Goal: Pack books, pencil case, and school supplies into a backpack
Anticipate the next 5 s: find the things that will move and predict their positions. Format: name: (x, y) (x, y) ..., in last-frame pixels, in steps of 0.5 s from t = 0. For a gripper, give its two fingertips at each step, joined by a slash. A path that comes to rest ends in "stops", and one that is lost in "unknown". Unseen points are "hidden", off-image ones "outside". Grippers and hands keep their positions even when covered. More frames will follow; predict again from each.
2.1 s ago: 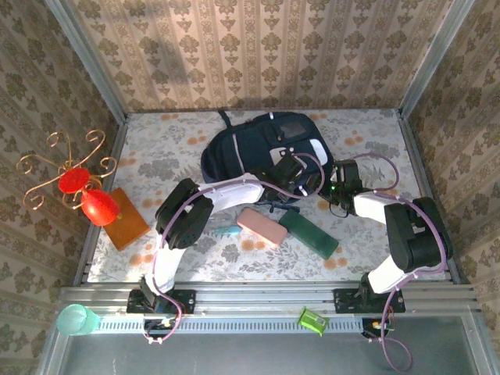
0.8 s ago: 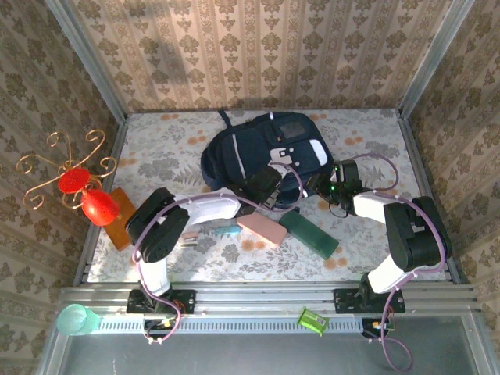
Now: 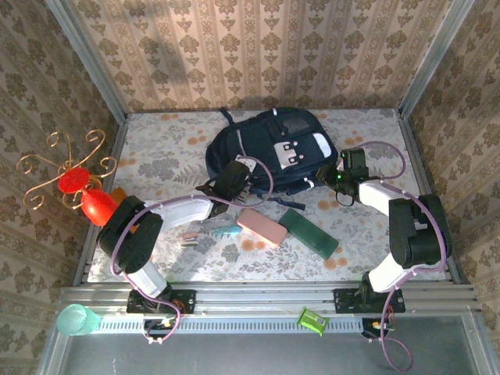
navy blue backpack: (272, 152) (271, 152) (273, 152) (277, 153) (280, 154) (282, 155) stops
left gripper: (247, 192)/(244, 195) (248, 191)/(244, 195) (252, 189)/(248, 195) (249, 185)/(245, 191) (246, 181)/(243, 186) (253, 183)/(248, 190) (261, 186)/(255, 196) stops
right gripper: (320, 171)/(316, 177) (302, 176)/(298, 186) (275, 186)/(272, 195) (279, 188)/(275, 196) (282, 191)/(279, 197) (285, 192)/(282, 198) stops

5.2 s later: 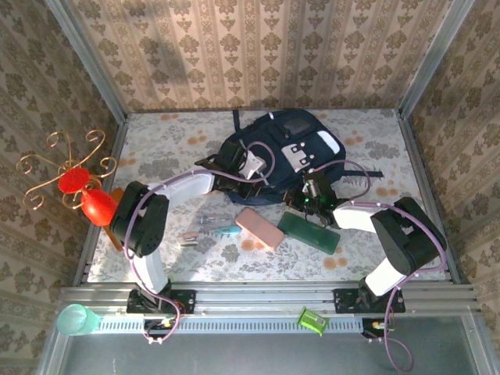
navy blue backpack: (284, 156) (289, 158) (291, 159) (292, 159) (292, 159) (292, 159) (292, 159) (292, 159) (293, 159) (295, 159) (290, 159)
left gripper: (261, 188)/(255, 197) (247, 180)/(243, 186) (252, 182)/(248, 188) (269, 190)/(263, 199) (277, 193)/(271, 202) (278, 193)/(272, 202) (278, 194)/(272, 203) (275, 196)/(269, 204) (270, 193)/(265, 200) (263, 186)/(259, 192) (260, 188)/(256, 193)
right gripper: (287, 192)/(284, 198) (299, 194)/(296, 201) (303, 195)/(301, 201) (303, 195)/(300, 201) (302, 195)/(300, 201) (302, 195)/(300, 201) (302, 195)/(300, 201) (302, 195)/(299, 201) (304, 194)/(302, 200) (309, 192)/(306, 199) (309, 186)/(307, 192)

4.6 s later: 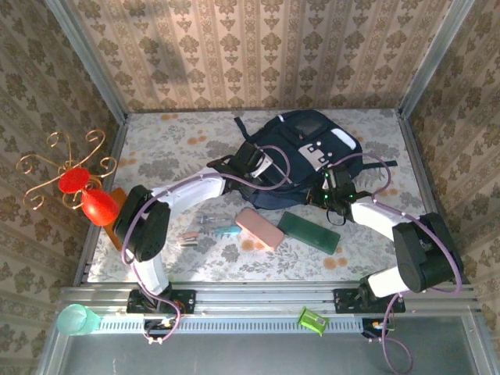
navy blue backpack: (295, 159) (288, 158) (268, 150) (268, 150) (269, 149) (270, 149) (276, 154) (273, 152) stops
left gripper: (262, 184)/(258, 191) (259, 189)/(256, 193) (259, 188)/(256, 192) (257, 187)/(254, 191) (255, 186)/(252, 190) (252, 184)/(249, 188) (237, 179)/(234, 183) (240, 180)/(237, 184) (243, 181)/(240, 186) (238, 175)/(236, 179) (232, 167)/(229, 171)
right gripper: (309, 192)/(307, 198) (309, 184)/(306, 190) (297, 164)/(295, 170) (291, 172)/(289, 178) (285, 180)/(283, 186) (280, 187)/(277, 194) (297, 188)/(295, 195) (294, 186)/(291, 194) (290, 184)/(287, 194) (294, 185)/(290, 194) (298, 186)/(295, 194)

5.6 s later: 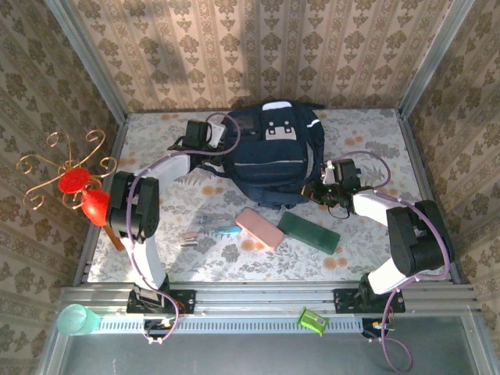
dark green pencil case: (309, 233) (309, 233) (309, 233) (309, 233) (309, 233) (309, 233) (308, 233) (308, 233) (308, 233) (314, 232) (319, 230)
left gripper: (223, 158)/(222, 162) (229, 152)/(227, 156) (252, 166)/(248, 173) (277, 178)/(273, 185) (280, 182)/(275, 189) (280, 183)/(276, 186) (277, 169)/(274, 172) (269, 145)/(266, 148) stops
right gripper: (304, 187)/(302, 194) (305, 186)/(303, 192) (307, 187)/(305, 194) (313, 177)/(309, 188) (314, 187)/(311, 199) (313, 191)/(310, 202) (309, 195)/(307, 208) (298, 214)/(298, 230) (282, 222)/(291, 243) (289, 213)/(294, 239) (304, 215)/(302, 235)

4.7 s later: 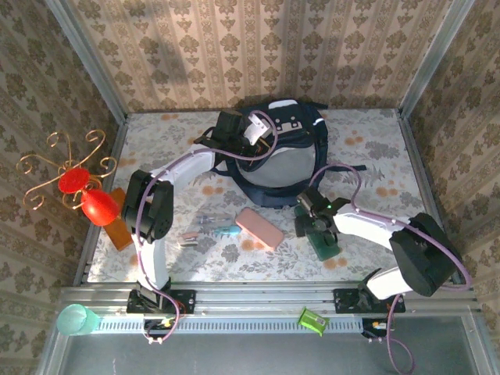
dark green pencil case: (317, 231) (320, 229) (298, 188) (280, 155) (273, 142) (271, 145) (270, 145) (270, 145) (270, 145) (270, 145) hidden
pink pencil case: (259, 228) (259, 228) (259, 228) (259, 228) (259, 228) (259, 228) (259, 228) (258, 229) (270, 200) (285, 164) (288, 147)
left gripper: (270, 145)/(267, 149) (270, 144)/(266, 148) (269, 126)/(267, 131) (270, 115)/(268, 119) (272, 113)/(271, 118) (271, 117)/(269, 122) (266, 121)/(265, 125) (266, 126)/(264, 131) stops
right gripper: (300, 208)/(298, 236) (306, 220)/(305, 235) (290, 177)/(285, 189) (276, 144)/(272, 155) (273, 133)/(270, 145) (277, 143)/(272, 155) (258, 194)/(260, 212) (258, 221)/(257, 241) (267, 196)/(265, 213) (280, 159)/(274, 171) (286, 145)/(280, 156)

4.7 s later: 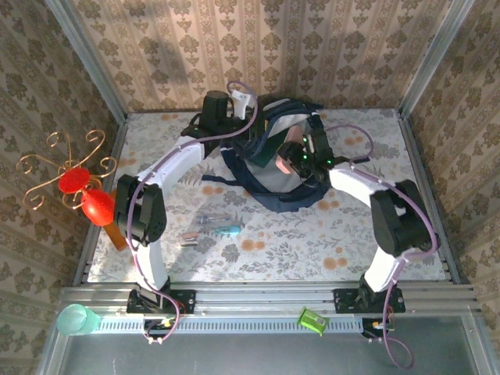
pink pencil case: (291, 150) (287, 146) (283, 142) (279, 138) hidden hidden hidden hidden hidden hidden hidden
left gripper: (266, 124)/(265, 129) (266, 127)/(265, 131) (266, 129)/(265, 134) (266, 131)/(265, 136) (284, 164)/(280, 173) (253, 151)/(253, 160) (230, 141)/(233, 150) (233, 144)/(235, 151) (235, 151)/(237, 157) (237, 161)/(240, 167) (237, 163)/(241, 169)
right gripper: (284, 144)/(278, 155) (286, 146)/(280, 158) (289, 148)/(283, 160) (291, 151)/(285, 163) (318, 170)/(314, 180) (301, 166)/(298, 176) (289, 162)/(285, 173) (290, 161)/(286, 173) (295, 154)/(291, 166) (289, 149)/(287, 163) (260, 160)/(259, 175)

